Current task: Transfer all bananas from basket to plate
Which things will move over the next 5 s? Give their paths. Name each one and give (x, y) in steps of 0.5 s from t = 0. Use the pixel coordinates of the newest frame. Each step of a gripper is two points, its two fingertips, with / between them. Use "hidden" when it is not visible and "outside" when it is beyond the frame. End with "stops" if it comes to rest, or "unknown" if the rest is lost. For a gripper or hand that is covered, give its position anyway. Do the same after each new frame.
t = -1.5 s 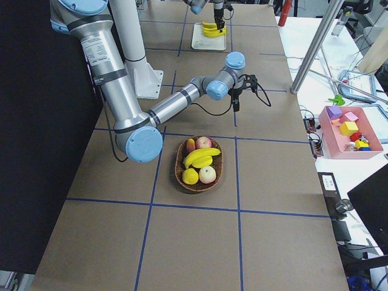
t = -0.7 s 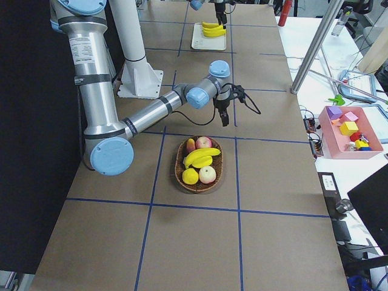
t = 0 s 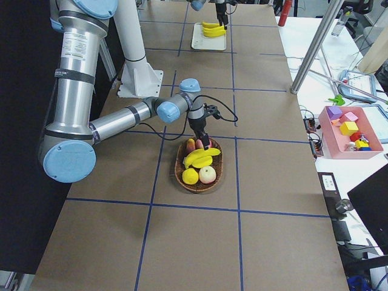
yellow banana: (201, 155) (201, 155) (201, 155) (201, 155) (201, 155) (201, 155) (201, 154) (206, 145) (213, 129) (221, 114) (230, 96)
robot's right gripper: (199, 138)/(206, 149) (190, 147)/(197, 157) (187, 153)/(194, 161) (187, 155)/(194, 162) (188, 156)/(194, 162) (188, 158)/(193, 162) (189, 158)/(193, 162) (190, 155)/(194, 159) (195, 143)/(199, 147) (206, 117)/(210, 121) (217, 96)/(219, 101)

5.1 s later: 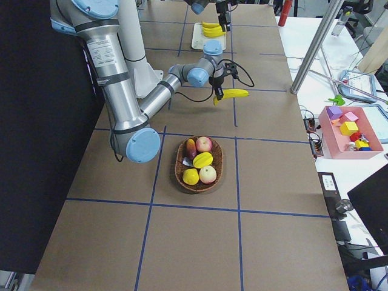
yellow banana: (231, 94) (228, 80) (225, 68) (220, 59) (219, 56) (219, 56) (219, 56) (219, 56) (219, 56) (219, 55) (223, 45)
robot's left gripper: (224, 32)/(228, 31) (223, 39)/(227, 37) (223, 45)/(227, 43) (221, 54)/(226, 51) (221, 57)/(225, 55) (220, 59)/(225, 57) (221, 59)/(225, 58) (222, 60)/(224, 59) (222, 60)/(224, 59) (224, 58)/(226, 58) (228, 49)/(230, 49)
robot's right gripper: (217, 95)/(219, 99) (215, 82)/(217, 87) (210, 66)/(211, 72) (206, 59)/(207, 64) (205, 56)/(206, 61) (205, 55)/(206, 61) (205, 55)/(206, 61) (205, 55)/(206, 60) (206, 52)/(208, 63) (213, 56)/(215, 71) (223, 73)/(225, 87)

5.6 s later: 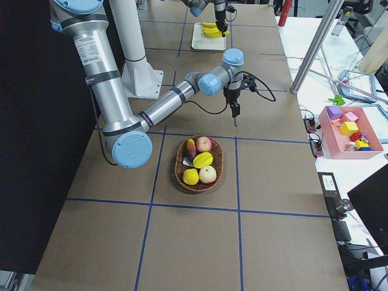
robot's left gripper: (222, 37)/(224, 38) (216, 33)/(218, 34) (217, 34)/(219, 35) (218, 34)/(221, 35) (218, 29)/(224, 33) (222, 14)/(226, 18) outside/(222, 5) outside outside stops
robot's right gripper: (228, 102)/(234, 115) (226, 110)/(233, 123) (226, 110)/(233, 124) (226, 110)/(233, 123) (228, 110)/(235, 123) (229, 120)/(237, 135) (229, 138)/(238, 154) (228, 168)/(239, 187) (223, 184)/(231, 206) (223, 186)/(229, 208) (222, 187)/(228, 208)

